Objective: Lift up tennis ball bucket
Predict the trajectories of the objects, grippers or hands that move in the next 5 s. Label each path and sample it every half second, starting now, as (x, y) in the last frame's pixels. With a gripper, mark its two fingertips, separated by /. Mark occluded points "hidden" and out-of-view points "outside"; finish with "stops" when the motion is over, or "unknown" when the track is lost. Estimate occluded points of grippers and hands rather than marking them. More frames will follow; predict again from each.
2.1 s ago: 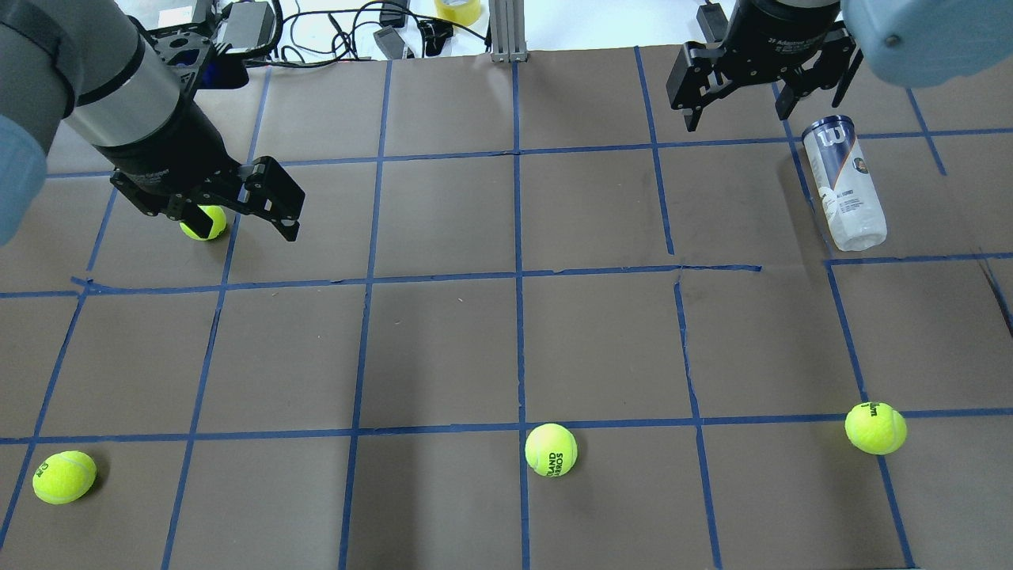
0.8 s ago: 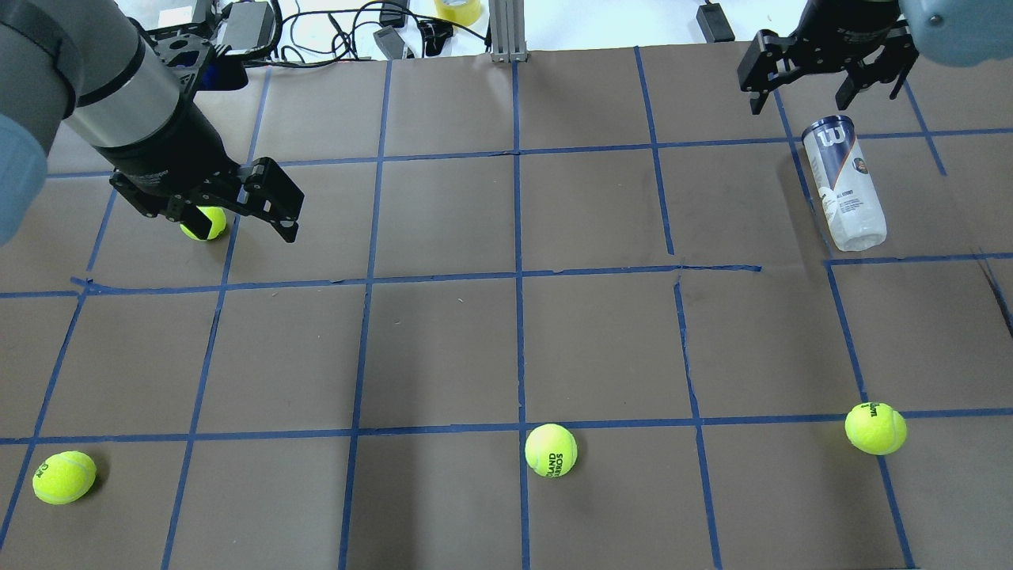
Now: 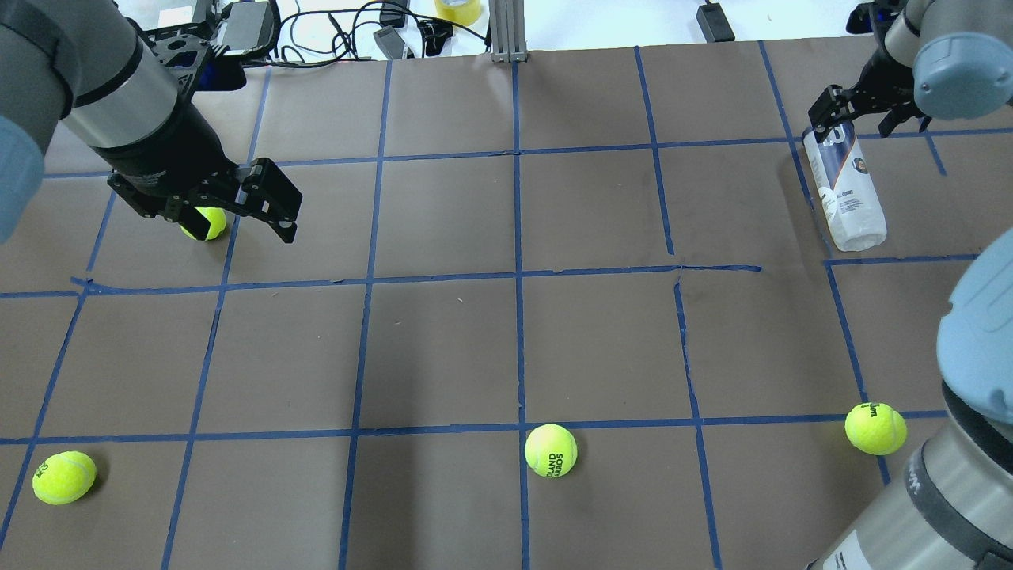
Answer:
white and blue tennis ball can: (844, 184) (844, 184) (844, 184) (844, 184) (844, 183) (844, 181) (845, 180) (828, 173) (777, 157) (720, 143) (625, 150)
robot's left gripper: (210, 234)/(289, 235) (207, 234)/(287, 235) (206, 234)/(286, 235) (205, 233)/(284, 235) (205, 233)/(284, 234) (204, 233)/(284, 234) (204, 232)/(284, 233) (203, 231)/(282, 232) (202, 230)/(281, 231) (164, 229)/(247, 233) (135, 223)/(217, 226)
robot's right gripper: (823, 136)/(883, 130) (818, 158)/(872, 152) (809, 177)/(861, 171) (808, 183)/(860, 178) (806, 187)/(858, 182) (809, 187)/(856, 182) (813, 187)/(854, 182) (813, 177)/(855, 172) (782, 157)/(822, 146) (693, 154)/(727, 138) (597, 166)/(626, 143)

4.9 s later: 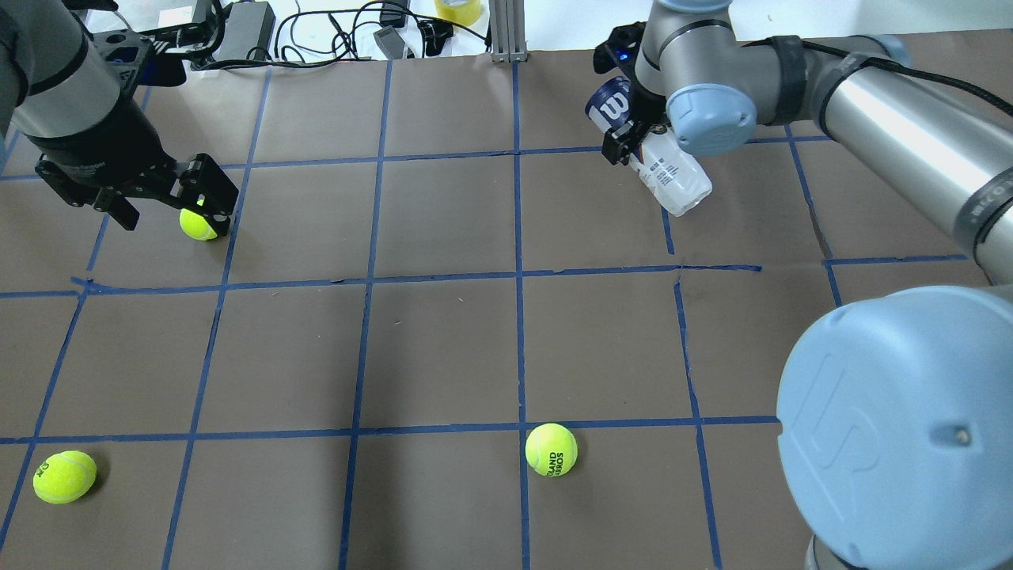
white and blue tennis ball can: (647, 146) (572, 162) (504, 192) (464, 232) (443, 241) stops
robot's left gripper: (138, 224)/(222, 229) (128, 224)/(208, 226) (133, 226)/(209, 231) (130, 226)/(210, 224) (135, 229)/(215, 222) (133, 230)/(214, 223) (132, 231)/(212, 223) (132, 232)/(212, 225) (135, 234)/(214, 226) (203, 224)/(269, 210) (285, 216)/(334, 199)
robot's right gripper: (623, 161)/(652, 140) (557, 180)/(579, 151) (492, 210)/(504, 175) (456, 255)/(461, 217) (439, 263)/(438, 223) (437, 268)/(435, 224) (434, 272)/(432, 220) (424, 253)/(425, 199) (474, 199)/(483, 142) (568, 155)/(587, 98) (685, 130)/(728, 83)

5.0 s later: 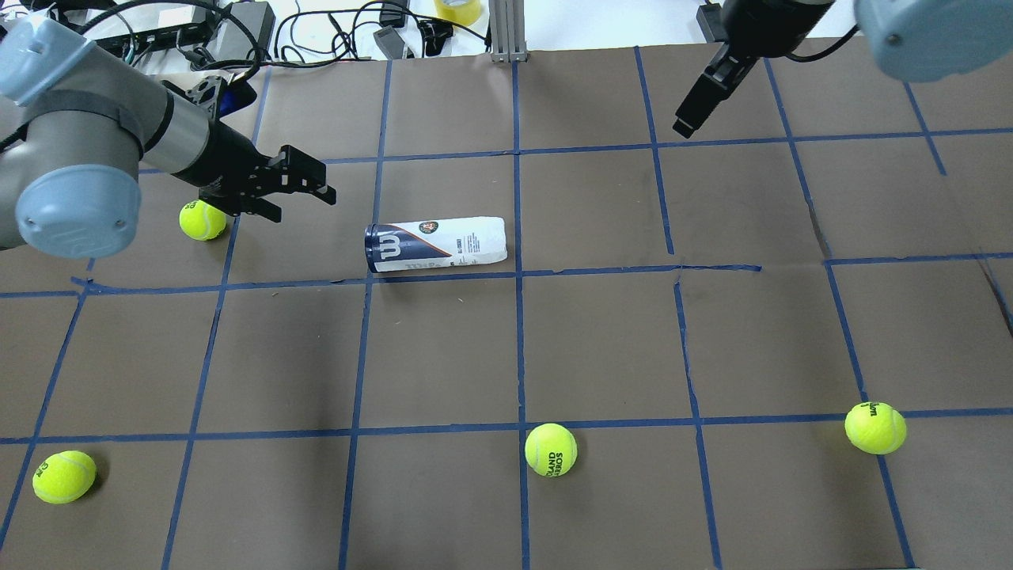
white and blue tennis ball can: (437, 244) (437, 244) (437, 244) (438, 244) (440, 241) (417, 218) (393, 196) (371, 175) (378, 180) (385, 183) (383, 174)
robot's left gripper: (284, 216)/(334, 199) (331, 218)/(371, 199) (355, 228)/(390, 206) (367, 240)/(402, 219) (385, 243)/(410, 227) (386, 210)/(394, 204) (370, 161)/(373, 159) (362, 136)/(362, 136) (381, 144)/(381, 144) (392, 148)/(392, 148) (398, 151)/(406, 150)
robot's right gripper: (684, 130)/(727, 83) (736, 127)/(813, 97) (711, 137)/(801, 124) (716, 143)/(807, 129) stops

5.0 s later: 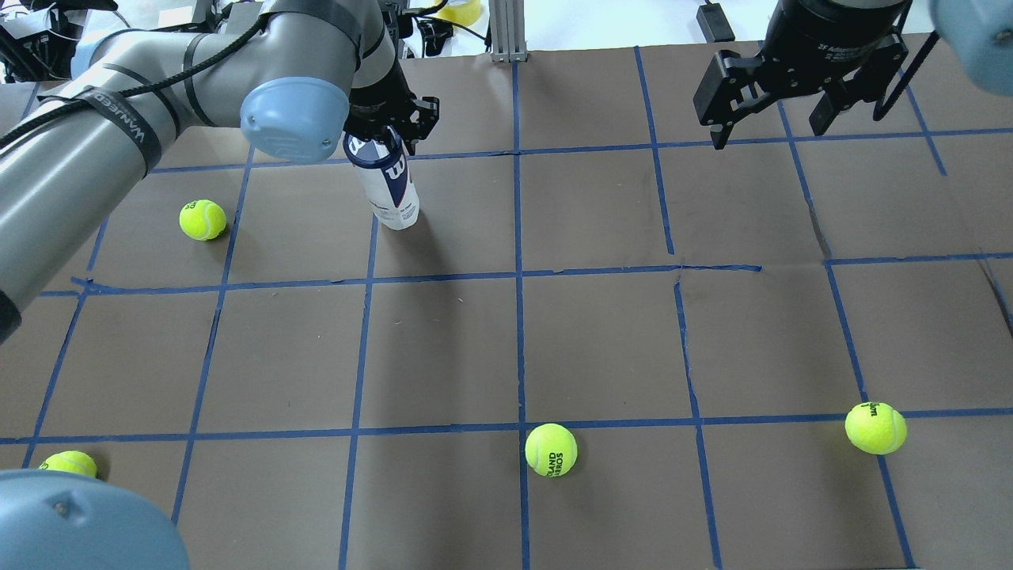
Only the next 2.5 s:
robot's left gripper: (398, 151)/(405, 150) (383, 148)/(428, 146) (366, 135)/(430, 132) (328, 118)/(397, 115) (228, 130)/(303, 127) (189, 155)/(266, 154)

